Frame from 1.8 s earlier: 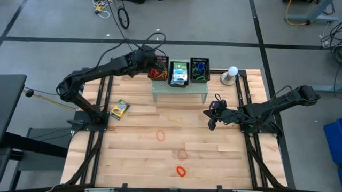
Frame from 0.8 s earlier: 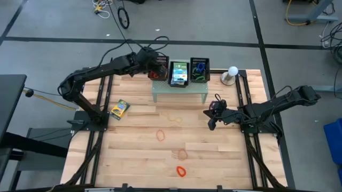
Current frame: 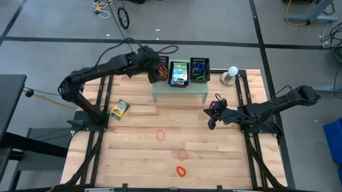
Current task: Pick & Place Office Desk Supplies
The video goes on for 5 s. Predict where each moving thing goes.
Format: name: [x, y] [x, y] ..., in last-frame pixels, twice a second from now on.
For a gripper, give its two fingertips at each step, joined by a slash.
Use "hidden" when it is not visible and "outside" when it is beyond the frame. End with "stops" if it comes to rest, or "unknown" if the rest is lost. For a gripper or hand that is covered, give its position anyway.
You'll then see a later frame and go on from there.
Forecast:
orange rubber band: [182, 155] [182, 155] [182, 155] [182, 155] [182, 155] hidden hidden hidden hidden [171, 108] [165, 109]
robot's left gripper: [156, 59]/[159, 67] [160, 56]/[160, 65] [159, 83]/[160, 85] [161, 117]/[161, 117] [160, 121]/[160, 121] [160, 125]/[160, 125] [160, 125]/[160, 125] [161, 122]/[161, 122] [162, 124]/[162, 126] [168, 109]/[170, 114] [170, 109]/[172, 112]
robot's right gripper: [204, 111]/[204, 110] [204, 110]/[204, 110] [204, 110]/[204, 110] [203, 114]/[203, 114] [192, 135]/[192, 135] [182, 154]/[183, 150] [183, 149]/[184, 147] [177, 148]/[177, 148] [180, 131]/[180, 131] [175, 108]/[175, 108] [169, 106]/[169, 106]

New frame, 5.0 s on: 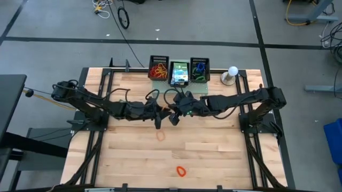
orange rubber band: [165, 109] [164, 108] [157, 106] hidden hidden [161, 73] stops
robot's left gripper: [170, 109]/[172, 112] [169, 111]/[169, 111] [161, 108]/[161, 108] [155, 87]/[155, 87] [156, 63]/[156, 63] [159, 65]/[160, 66] [157, 62]/[159, 65] [157, 77]/[157, 77] [150, 87]/[150, 88] [150, 88]/[150, 88] [151, 92]/[152, 92]
robot's right gripper: [169, 106]/[169, 106] [168, 105]/[168, 104] [172, 101]/[174, 98] [174, 97]/[174, 96] [174, 96]/[174, 96] [174, 96]/[174, 96] [183, 95]/[183, 95] [207, 102]/[207, 102] [216, 106]/[217, 106] stops

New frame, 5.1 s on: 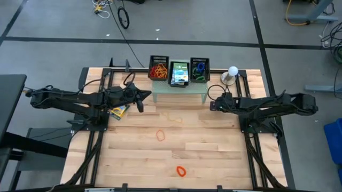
purple hair tie: hidden [220, 90] [213, 76] [199, 70] hidden hidden hidden [199, 72] stops
robot's left gripper: [151, 92]/[151, 92] [151, 94]/[151, 94] [151, 93]/[151, 93] [151, 93]/[151, 93] [154, 100]/[154, 101] [166, 113]/[166, 113] [157, 126]/[157, 127] [159, 128]/[160, 131] [158, 131]/[159, 132] [159, 128]/[159, 128] [163, 84]/[163, 84]
robot's right gripper: [217, 106]/[218, 106] [218, 99]/[218, 99] [219, 72]/[219, 72] [203, 69]/[204, 69] [200, 68]/[206, 66] [209, 81]/[209, 80] [207, 95]/[207, 95] stops

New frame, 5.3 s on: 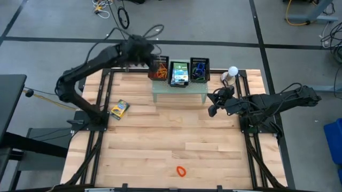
green and yellow battery pack: [120, 109] [120, 109] [120, 109] [120, 109] [120, 109] [120, 109] hidden hidden [165, 85] [167, 79] [165, 78]
robot's left gripper: [157, 59]/[157, 59] [159, 60]/[159, 61] [152, 61]/[155, 65] [141, 93]/[141, 94] [124, 110]/[127, 111] [120, 111]/[124, 113] [130, 113]/[130, 113] [151, 109]/[151, 109] [160, 86]/[160, 86] [162, 81]/[162, 81] [160, 80]/[160, 80]
robot's right gripper: [207, 95]/[207, 95] [207, 93]/[207, 92] [207, 93]/[207, 92] [207, 93]/[207, 92] [207, 91]/[208, 91] [207, 90]/[207, 90] [207, 90]/[207, 90] [199, 98]/[199, 98] [185, 91]/[183, 88] [180, 84]/[176, 82] [173, 83]/[169, 80]

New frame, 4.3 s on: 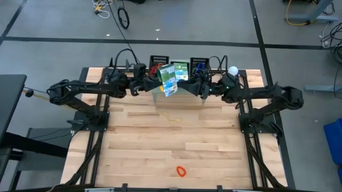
green and yellow battery pack: [167, 80] [165, 79] [164, 77] [163, 77] [163, 79] [167, 81] [169, 81] [173, 77] [177, 72] [180, 69] [180, 69]
robot's left gripper: [162, 82]/[162, 82] [161, 80]/[161, 80] [159, 79]/[158, 79] [158, 80]/[158, 80] [158, 81]/[158, 81] [159, 83]/[159, 83] [163, 83]/[163, 83] [164, 74]/[162, 76] [157, 67]/[159, 70] [167, 67]/[168, 68] [170, 67]/[170, 67]
robot's right gripper: [181, 86]/[178, 84] [179, 83]/[173, 80] [173, 82]/[169, 78] [173, 79]/[169, 75] [175, 83]/[169, 79] [171, 84]/[167, 80] [174, 85]/[170, 82] [175, 71]/[174, 70] [180, 68]/[181, 69] stops

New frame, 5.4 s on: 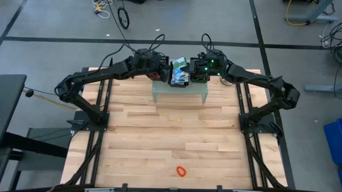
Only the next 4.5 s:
robot's left gripper: [170, 67]/[170, 67] [166, 68]/[167, 68] [165, 69]/[165, 69] [163, 69]/[164, 70] [165, 78]/[165, 79] [157, 82]/[157, 82] [157, 83]/[157, 83] [157, 92]/[157, 92] [153, 110]/[154, 110] [152, 117]/[152, 117]
robot's right gripper: [180, 69]/[184, 71] [181, 71]/[186, 72] [180, 73]/[186, 73] [182, 68]/[189, 68] [190, 78]/[191, 76] [184, 81]/[184, 81] [180, 79]/[180, 78] [182, 94]/[182, 94] [191, 132]/[191, 132] [184, 167]/[185, 164]

